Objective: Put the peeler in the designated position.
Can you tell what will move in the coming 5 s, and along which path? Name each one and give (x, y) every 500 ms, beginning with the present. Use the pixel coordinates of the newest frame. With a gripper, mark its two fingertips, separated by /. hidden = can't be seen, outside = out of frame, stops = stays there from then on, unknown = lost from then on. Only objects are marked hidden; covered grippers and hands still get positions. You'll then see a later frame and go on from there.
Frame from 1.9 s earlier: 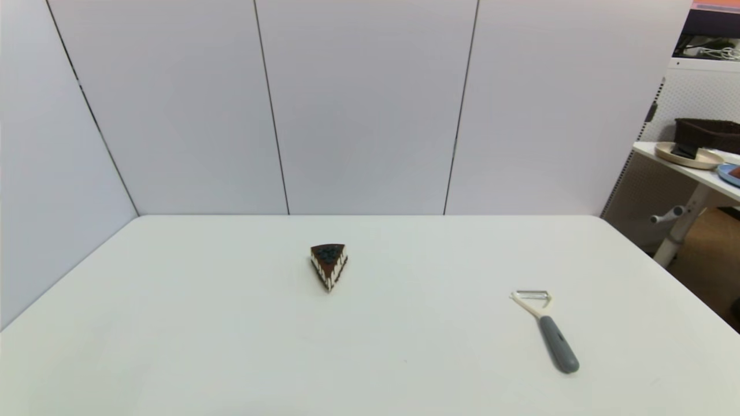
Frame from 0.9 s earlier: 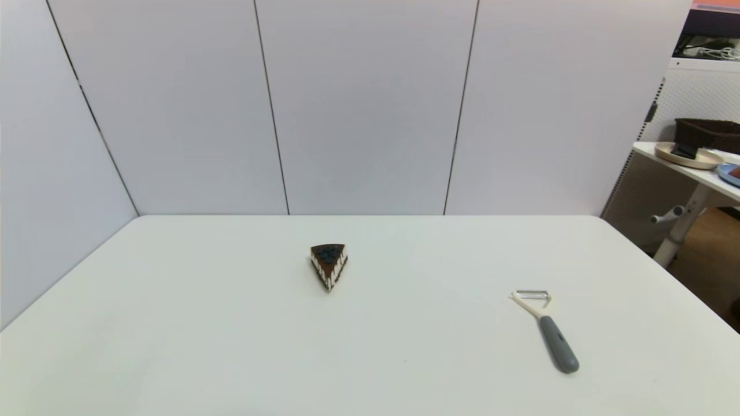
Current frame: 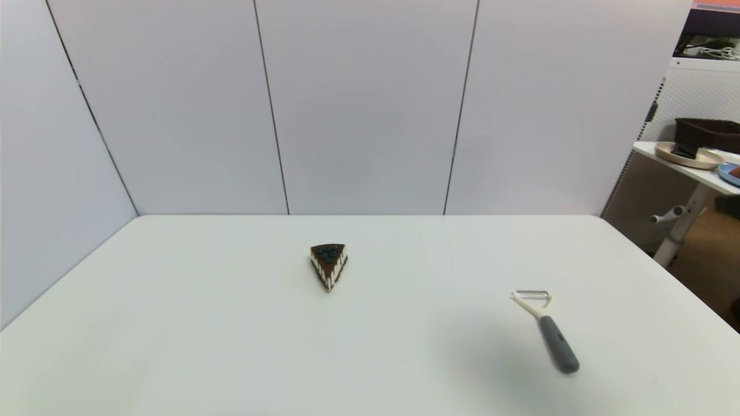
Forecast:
peeler with gray handle: (549, 332) (549, 332) (549, 332) (549, 332) (549, 332) (549, 332) (549, 332) (548, 334) (540, 295) (474, 203) (416, 157)
robot's right gripper: (725, 198)/outside (631, 311)/(686, 285) (589, 340)/(659, 329) (556, 345)/(629, 341) (535, 343)/(605, 341) (531, 347)/(599, 344) (538, 346)/(586, 344) (556, 349)/(566, 349) (547, 307)/(557, 306) (484, 215)/(491, 211) (426, 169)/(430, 162)

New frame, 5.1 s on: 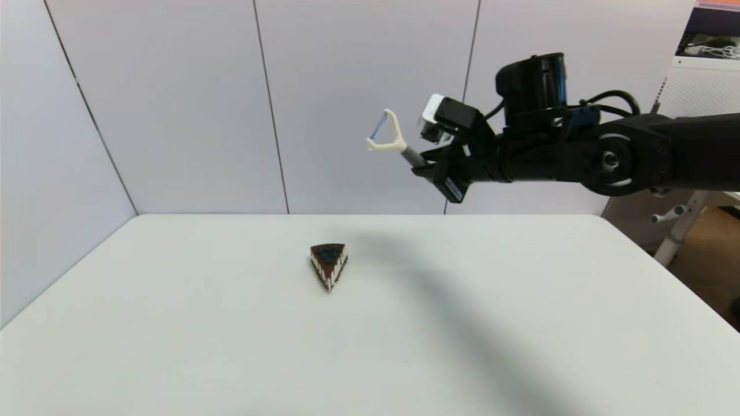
peeler with gray handle: (408, 153) (353, 168) (349, 190) (346, 206) (338, 213) (333, 220) (334, 226) (339, 229) (343, 230) stops
robot's right gripper: (417, 165)/(421, 157) (366, 178)/(369, 170) (364, 203)/(365, 196) (363, 209)/(365, 202) (354, 215)/(356, 208) (347, 221)/(349, 215) (347, 223)/(349, 216) (346, 233)/(353, 205) (358, 198)/(375, 160) (415, 94)/(458, 57) (540, 75)/(592, 46)

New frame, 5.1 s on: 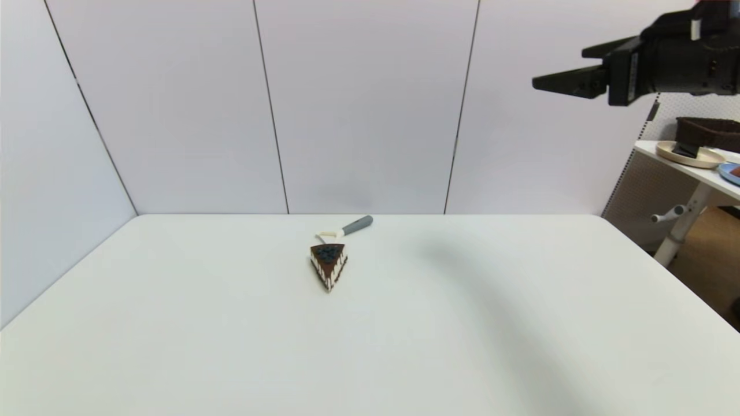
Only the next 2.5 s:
robot's right gripper: (557, 85)/(609, 57) (676, 205)/outside (734, 406)/outside outside stops

